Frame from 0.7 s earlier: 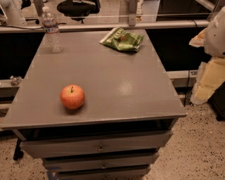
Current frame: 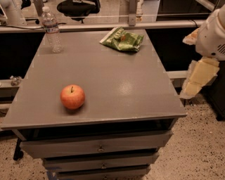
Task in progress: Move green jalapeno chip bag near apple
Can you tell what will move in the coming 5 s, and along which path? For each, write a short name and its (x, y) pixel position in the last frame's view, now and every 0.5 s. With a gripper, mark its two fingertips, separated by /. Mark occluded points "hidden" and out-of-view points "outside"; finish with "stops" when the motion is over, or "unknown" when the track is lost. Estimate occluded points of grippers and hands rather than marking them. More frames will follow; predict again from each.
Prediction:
robot gripper: (183, 96)/(184, 41) (167, 80)/(174, 34) (151, 63)/(165, 27) (145, 59)/(162, 25) (142, 58)/(160, 25) (131, 57)/(149, 26) (122, 54)/(141, 27) (115, 52)/(135, 26) (114, 47)/(131, 28) (118, 42)/(128, 32) (124, 38)/(127, 35)

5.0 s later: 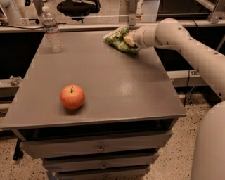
green jalapeno chip bag: (123, 41) (126, 42) (125, 47) (122, 55) (118, 64) (109, 70) (99, 76) (90, 80) (88, 81) (87, 83) (88, 84)
robot gripper: (124, 38)/(127, 35) (127, 38)/(130, 35) (127, 43)/(130, 39) (125, 50)/(127, 46) (121, 58)/(123, 54) (113, 65)/(115, 60) (103, 70)/(106, 65) (95, 74)/(98, 69) (92, 75)/(95, 70) (89, 80)/(94, 70) (88, 94)/(101, 63)

